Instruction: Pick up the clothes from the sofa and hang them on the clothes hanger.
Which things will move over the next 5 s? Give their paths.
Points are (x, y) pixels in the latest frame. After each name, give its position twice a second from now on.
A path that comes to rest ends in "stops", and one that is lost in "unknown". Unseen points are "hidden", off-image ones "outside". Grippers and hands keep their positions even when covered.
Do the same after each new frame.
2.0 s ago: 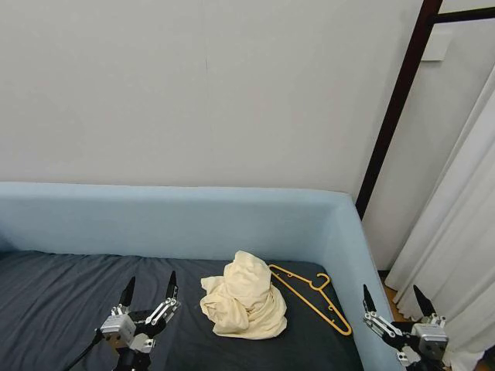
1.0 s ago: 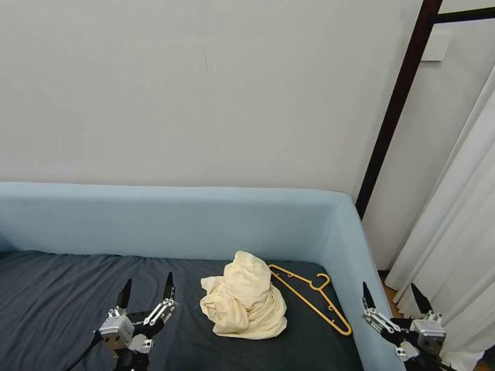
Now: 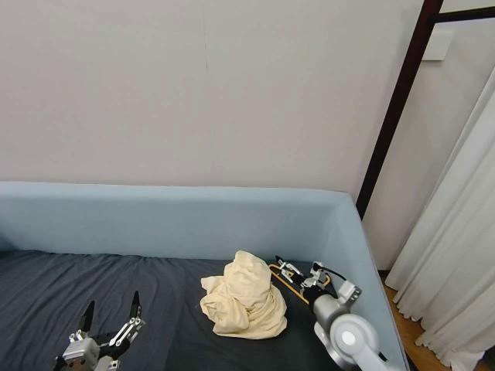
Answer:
pale yellow hooded jacket: (244, 298) (244, 298) (244, 298) (244, 298) (247, 295) (262, 258) (283, 199) (294, 171) (280, 167) (260, 251) (254, 304)
robot's left gripper: (112, 307) (102, 309) (97, 312) (94, 313) (94, 312) (92, 306) (93, 302) (91, 302) (83, 301) (81, 303) (81, 307)
robot's right gripper: (292, 266) (269, 277) (271, 286) (267, 287) (270, 267) (286, 170) (326, 59) (331, 9) outside (275, 147) (260, 235)

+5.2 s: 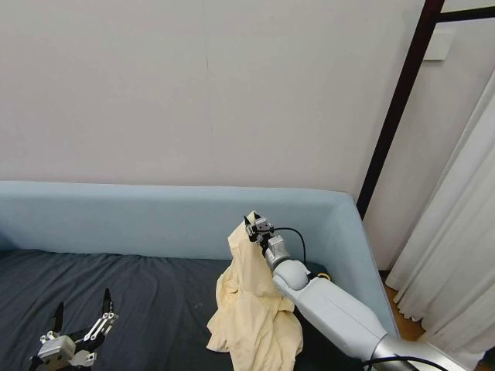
pale yellow hooded jacket: (254, 304) (255, 308) (256, 312) (256, 313) (256, 313) (255, 304) (251, 259) (248, 214) (240, 176) (221, 173) (225, 280)
robot's left gripper: (83, 306) (81, 309) (77, 306) (61, 305) (61, 304) (64, 303) (63, 303) (63, 302) (49, 302) (48, 303) (46, 305)
robot's right gripper: (252, 218) (274, 243) (256, 299) (247, 335) (253, 345) (251, 338) (242, 263) (256, 132) outside outside (234, 130)

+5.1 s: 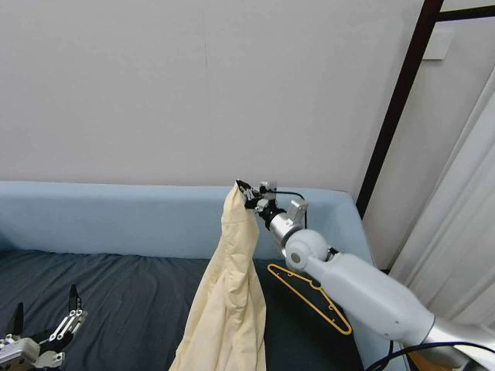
pale yellow hooded jacket: (226, 301) (226, 317) (227, 322) stops
robot's left gripper: (45, 305) (54, 310) (57, 310) (56, 310) (41, 314) (38, 318) (38, 317) (40, 316) (42, 316) stops
robot's right gripper: (241, 176) (260, 227) (266, 227) (266, 258) (244, 309) (244, 326) (242, 337) (243, 349) (240, 330) (248, 323) (248, 323)

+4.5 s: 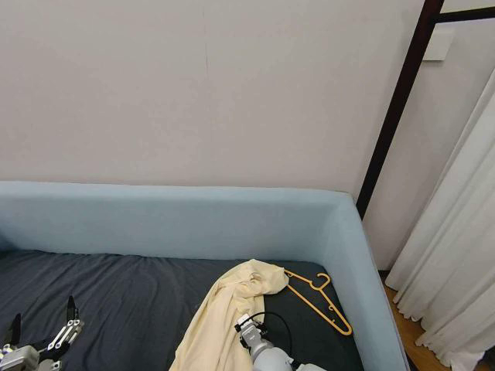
pale yellow hooded jacket: (228, 323) (228, 323) (228, 323) (228, 323) (228, 320) (225, 309) (217, 282) (217, 219) (218, 198) (218, 318) (220, 318)
robot's left gripper: (44, 316) (45, 317) (45, 315) (46, 315) (49, 311) (89, 300) (110, 280) (97, 281) (95, 288) (96, 300) (129, 295)
robot's right gripper: (248, 323) (248, 323) (253, 325) (254, 325) (248, 290) (247, 208) (205, 133) (204, 24) (174, 23) (197, 272) (211, 326)

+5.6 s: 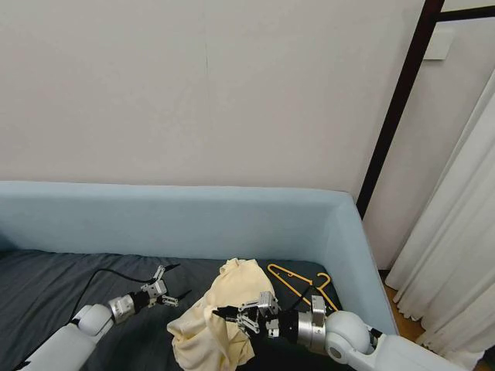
pale yellow hooded jacket: (223, 319) (224, 317) (224, 317) (226, 317) (226, 316) (225, 310) (223, 296) (215, 295) (210, 307) (215, 311) (217, 313)
robot's left gripper: (177, 281) (200, 291) (209, 302) (218, 311) (216, 303) (209, 247) (183, 188) (181, 329) (163, 368) (161, 350) (185, 342)
robot's right gripper: (224, 314) (225, 300) (227, 304) (234, 310) (234, 311) (261, 286) (284, 164) (265, 265) (267, 267) (287, 297) (276, 314)

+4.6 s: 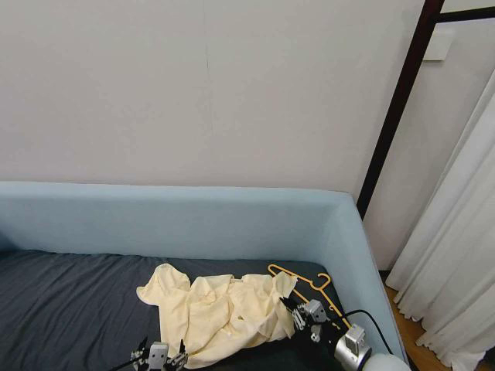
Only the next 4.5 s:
pale yellow hooded jacket: (217, 312) (217, 313) (217, 313) (217, 313) (217, 299) (220, 250) (228, 238) (235, 310) (236, 326) (236, 326)
robot's left gripper: (164, 343) (189, 343) (206, 334) (202, 328) (199, 324) (144, 141) (138, 157) (167, 309) (164, 359) (139, 342)
robot's right gripper: (287, 304) (275, 315) (273, 313) (273, 310) (275, 308) (315, 184) (317, 169) (287, 261) (284, 272) (286, 270)

